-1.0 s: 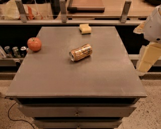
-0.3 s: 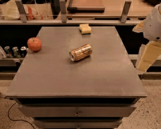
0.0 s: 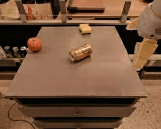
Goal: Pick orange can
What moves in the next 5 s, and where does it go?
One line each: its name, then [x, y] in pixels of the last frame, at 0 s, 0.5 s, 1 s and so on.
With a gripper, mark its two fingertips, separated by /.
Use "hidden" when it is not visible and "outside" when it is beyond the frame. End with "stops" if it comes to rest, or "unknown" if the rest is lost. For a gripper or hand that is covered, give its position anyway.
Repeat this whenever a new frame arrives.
orange can: [81, 52] [81, 52] [81, 52] [81, 52] [81, 52] [81, 52] [81, 52] [81, 53] [83, 55] [84, 53] [85, 49]
robot gripper: [126, 29]/[135, 70] [112, 27]/[128, 64] [100, 28]/[121, 61] [91, 31]/[114, 60] [85, 34]/[108, 60] [79, 37]/[103, 60] [78, 41]/[100, 61] [80, 46]/[97, 62] [84, 49]/[94, 60] [85, 47]/[95, 57] [86, 43]/[96, 53]

